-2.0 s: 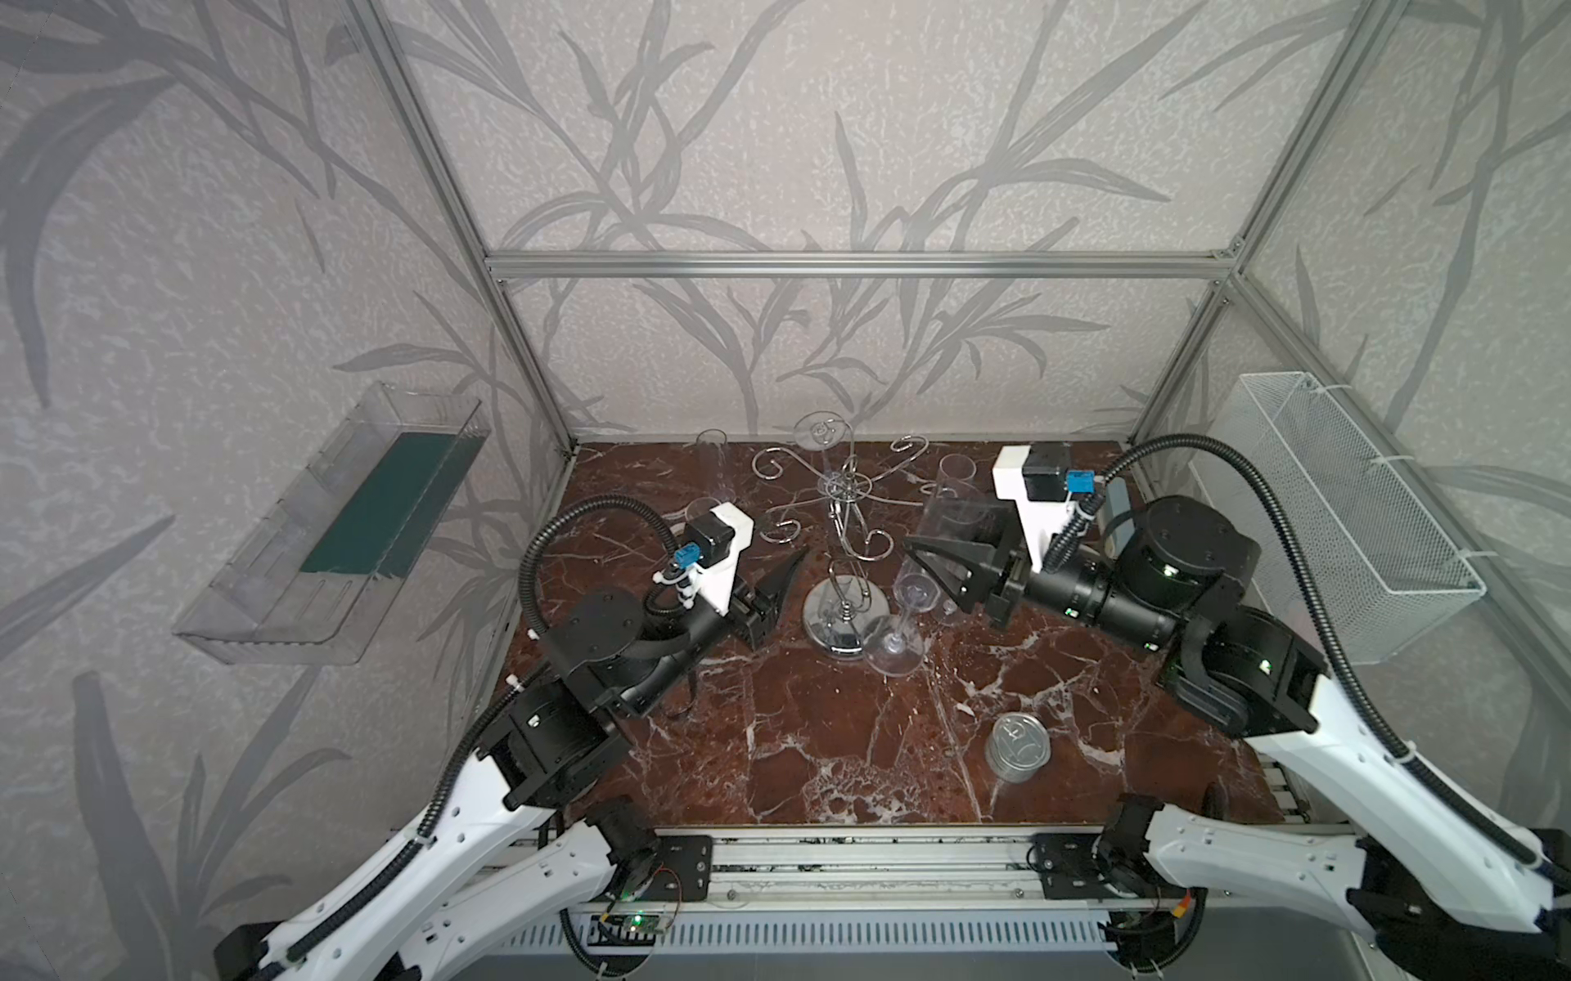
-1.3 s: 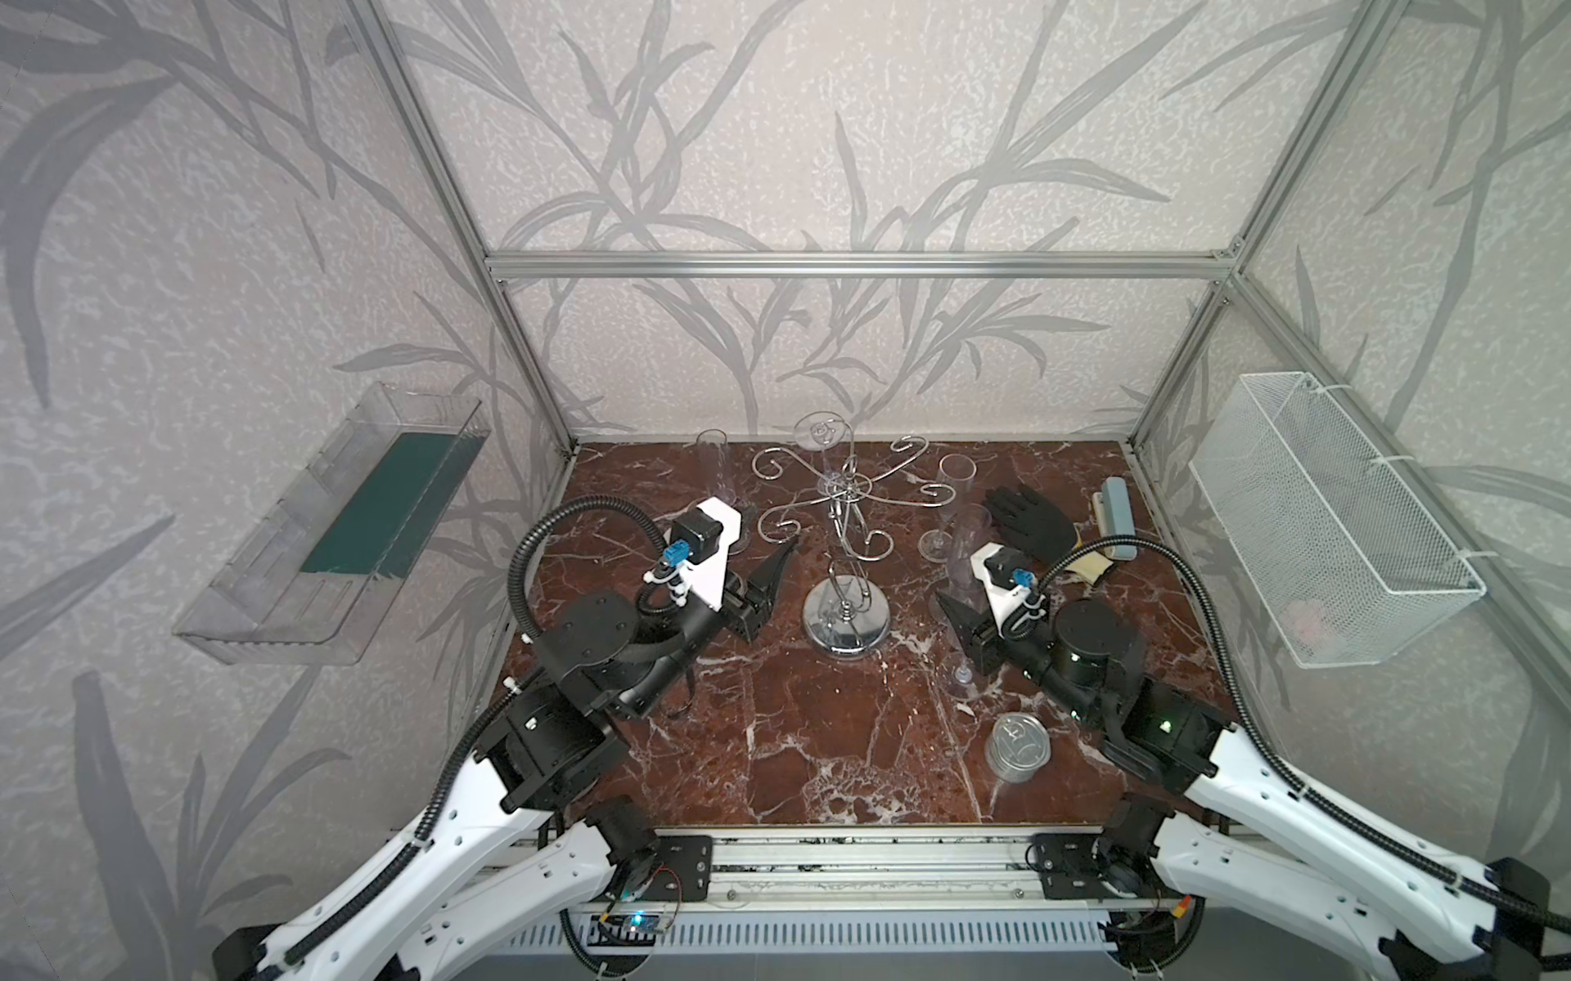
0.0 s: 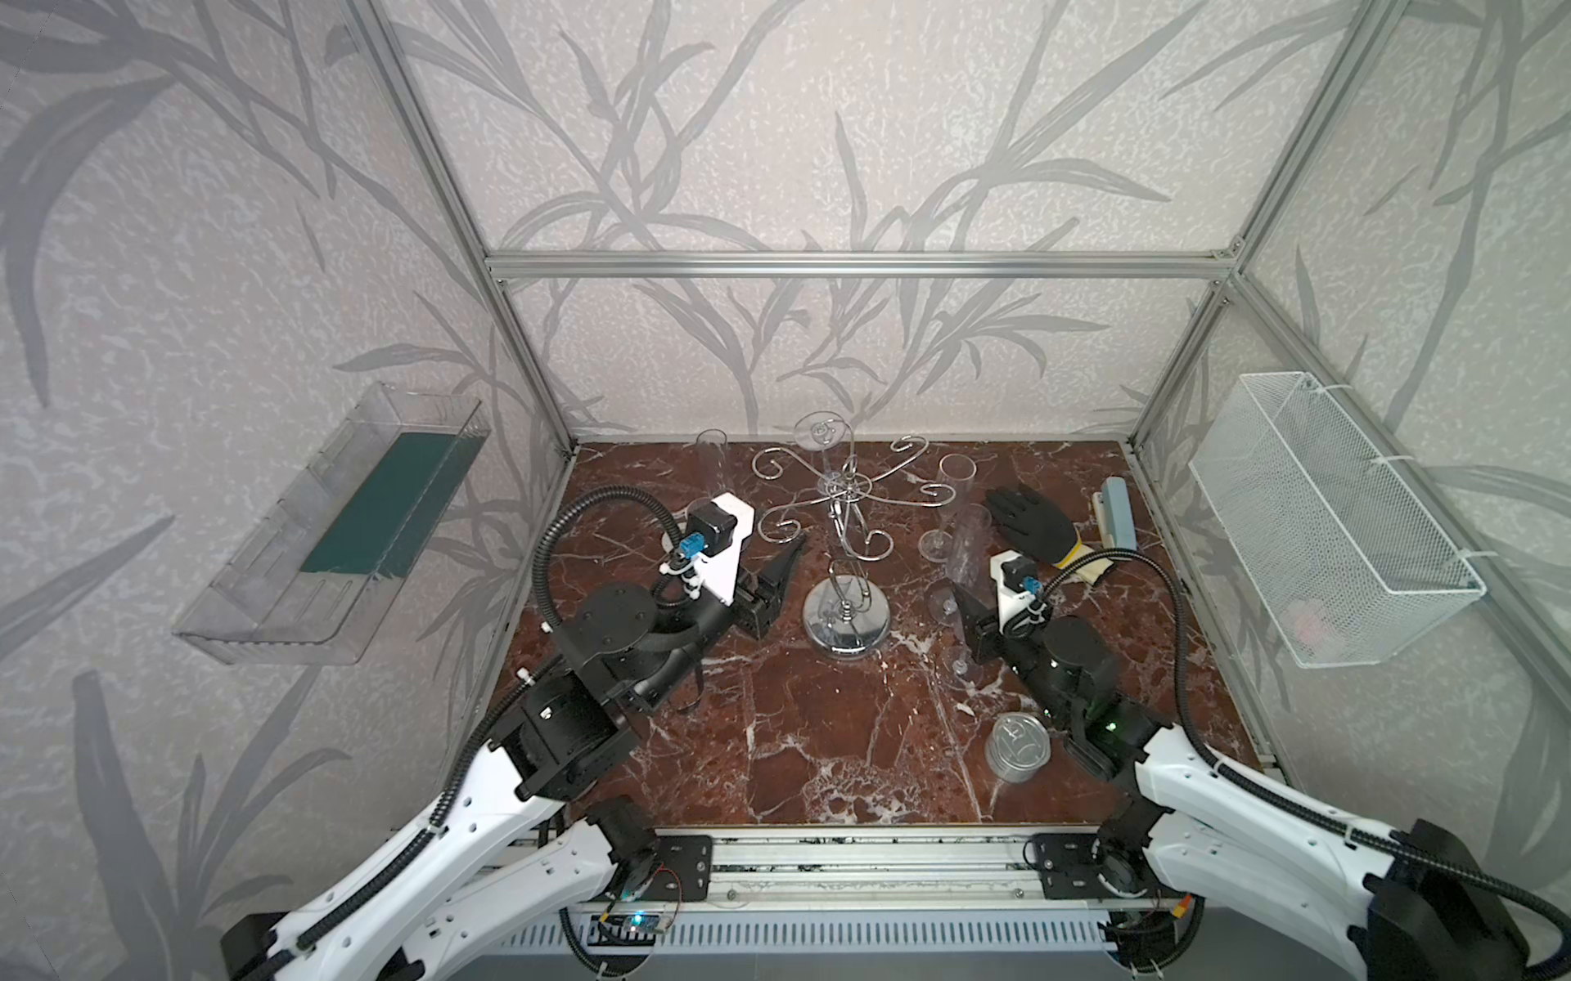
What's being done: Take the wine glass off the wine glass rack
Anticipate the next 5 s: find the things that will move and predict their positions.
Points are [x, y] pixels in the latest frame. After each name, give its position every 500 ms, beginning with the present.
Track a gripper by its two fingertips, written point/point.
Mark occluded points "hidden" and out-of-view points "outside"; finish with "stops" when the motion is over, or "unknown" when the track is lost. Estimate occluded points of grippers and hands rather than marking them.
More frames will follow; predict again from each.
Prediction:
robot's left gripper: [769, 511]/[807, 537] [769, 510]/[807, 537] [764, 460]/[810, 493] [720, 363]/[770, 386] [724, 360]/[760, 361] [770, 395]/[791, 385] [783, 411]/[802, 398] [806, 421]/[820, 408] [819, 419]/[826, 412] [820, 417]/[824, 413] [822, 406]/[823, 406]
robot's right gripper: [956, 583]/[982, 572] [951, 586]/[995, 568] [976, 577]/[1025, 558] [1000, 572]/[1053, 553] [994, 584]/[1044, 562] [996, 591]/[1045, 567] stops

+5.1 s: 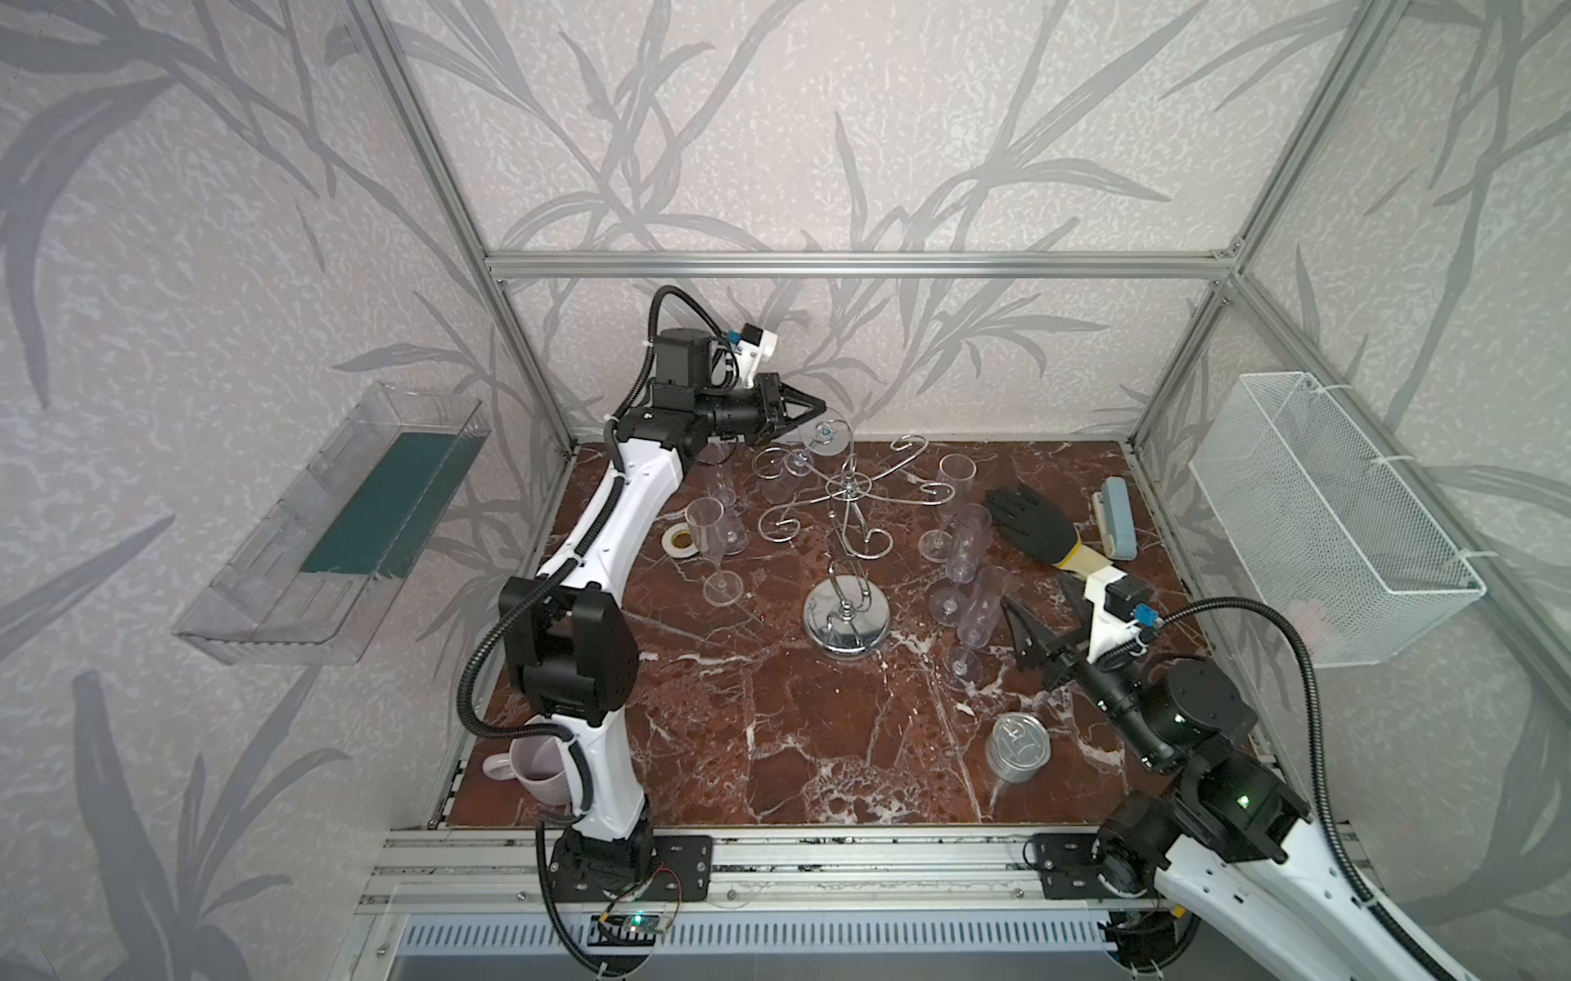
clear champagne flute: [810, 464] [795, 441] [808, 429] [814, 432] [820, 434] [825, 444] [824, 452] [819, 460] [807, 446] [795, 432] [785, 407]
robot's left gripper: [822, 405]/[822, 405] [816, 393]/[817, 393] [817, 374]/[817, 373] [824, 376]/[824, 375] [835, 382]/[835, 381] [838, 395]/[839, 395] [835, 404]/[836, 403] [825, 411]/[825, 410] [807, 388]/[807, 388] [791, 380]/[791, 379] [783, 355]/[783, 355]

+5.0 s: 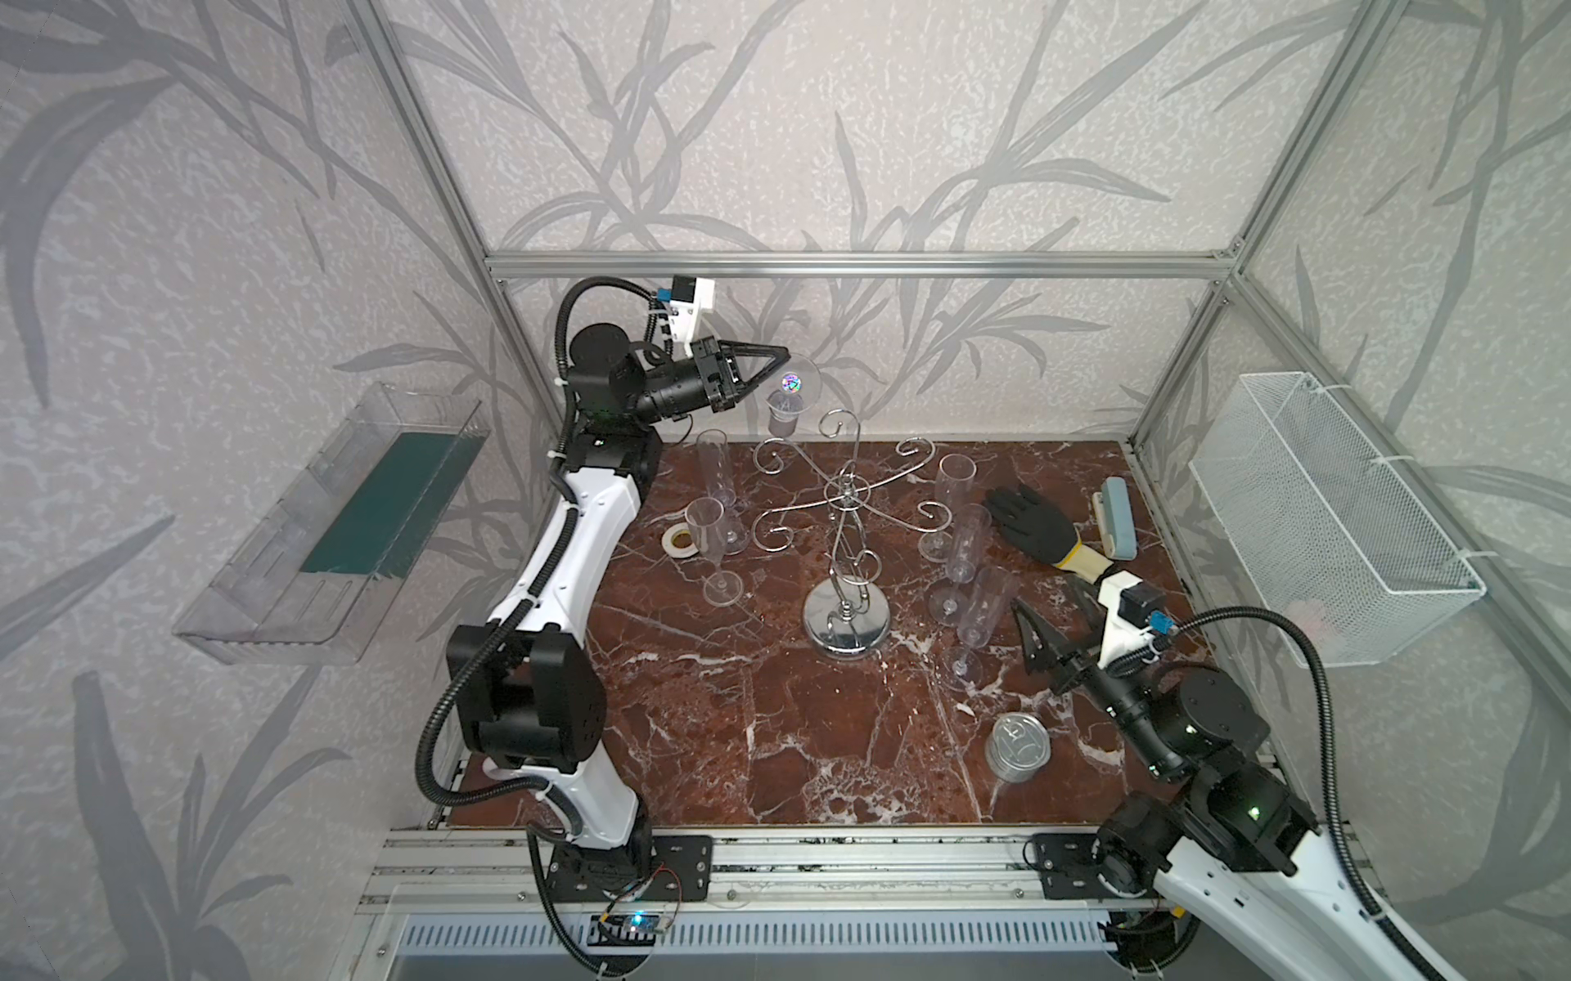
clear champagne flute: [785, 407] [773, 397] [776, 417] [825, 407] [868, 423] [879, 427] [882, 425] [918, 425] [1008, 468] [965, 527] [923, 586]
robot's left gripper: [783, 355]/[783, 355] [768, 354]/[768, 354] [823, 432]/[825, 434] [900, 553]/[900, 554] [917, 572]/[917, 573] [917, 568]/[917, 569] [917, 570]/[917, 571] [903, 545]/[912, 596] [830, 485]/[889, 584] [872, 515]/[922, 604] [905, 527]/[950, 608]
robot's right gripper: [1014, 598]/[1064, 577] [1012, 580]/[1064, 558] [1002, 533]/[1053, 508] [952, 499]/[994, 465] [891, 519]/[918, 478] [854, 541]/[872, 503] [857, 519]/[858, 517] [877, 507]/[879, 504] [959, 549]/[961, 546] [921, 627]/[922, 624] [904, 645]/[906, 641]

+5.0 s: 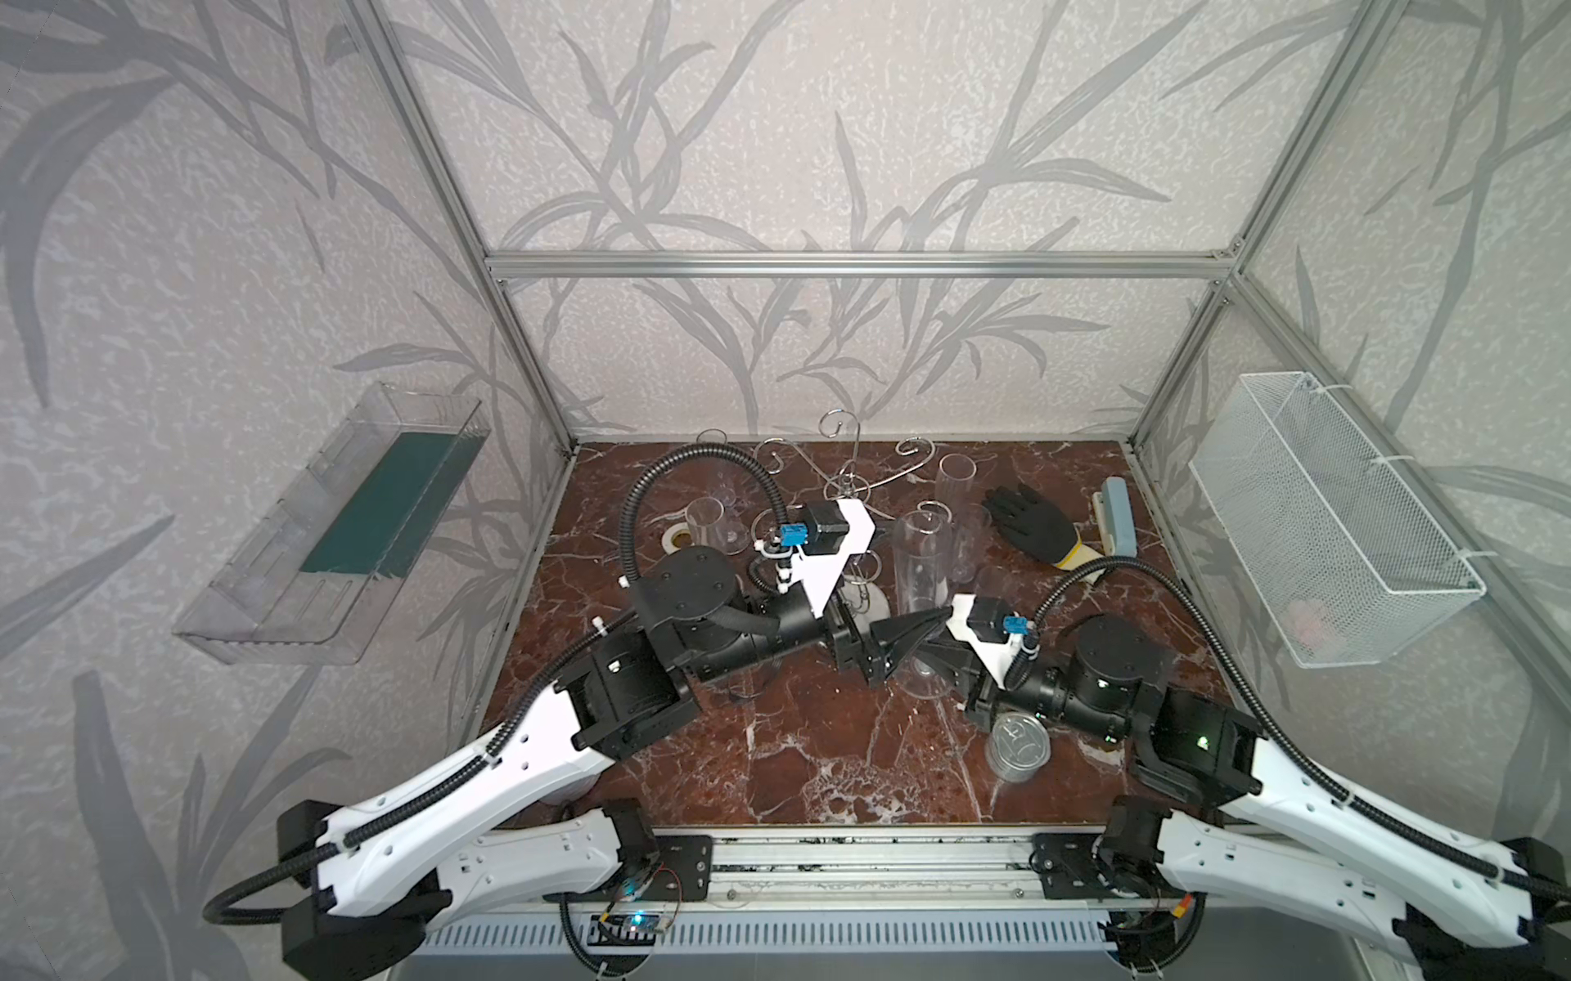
clear champagne flute: [923, 586] [902, 601] [885, 614] [834, 630] [766, 638] [725, 640] [713, 626] [713, 610] stops
robot's left gripper: [905, 527]/[950, 608] [929, 544]/[952, 585] [929, 556]/[947, 590] [849, 578]/[871, 607] [771, 582]/[799, 600] [716, 592]/[748, 603] [691, 580]/[723, 583] [696, 560]/[726, 561] [692, 548]/[721, 548] [693, 545]/[725, 545] [672, 549]/[735, 547]
robot's right gripper: [904, 645]/[906, 641] [890, 657]/[892, 654] [883, 681]/[902, 629] [918, 662]/[949, 602] [932, 651]/[968, 595] [934, 647]/[971, 592] [933, 645]/[971, 591] [936, 644]/[974, 590] stops

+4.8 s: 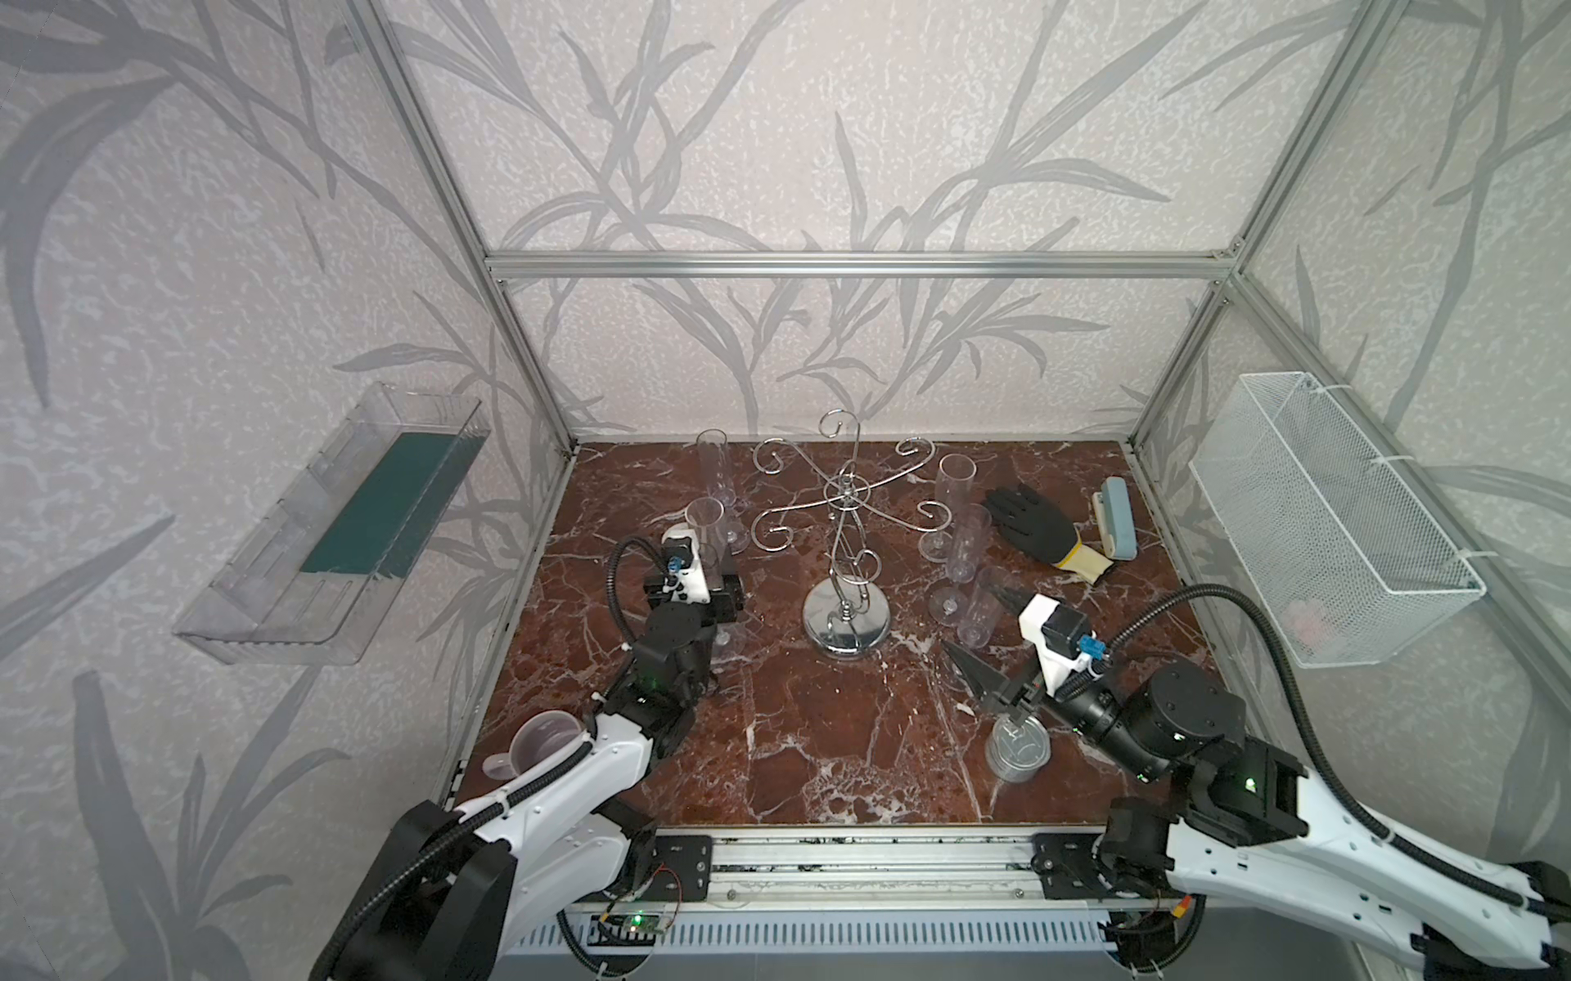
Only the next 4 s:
robot's left gripper: [680, 548]/[729, 546] [660, 550]/[728, 547] [641, 544]/[714, 544] [591, 488]/[672, 487] [522, 519]/[596, 499] [573, 568]/[636, 552] [612, 575]/[671, 566] [629, 571]/[686, 568] [631, 571]/[688, 569]
robot's right gripper: [942, 640]/[983, 588] [943, 640]/[984, 587] [917, 619]/[958, 554] [911, 535]/[958, 473] [1074, 482]/[1140, 466] [1050, 581]/[1103, 581] [1027, 585]/[1085, 586] [1009, 580]/[1065, 575] [1010, 575]/[1066, 569]

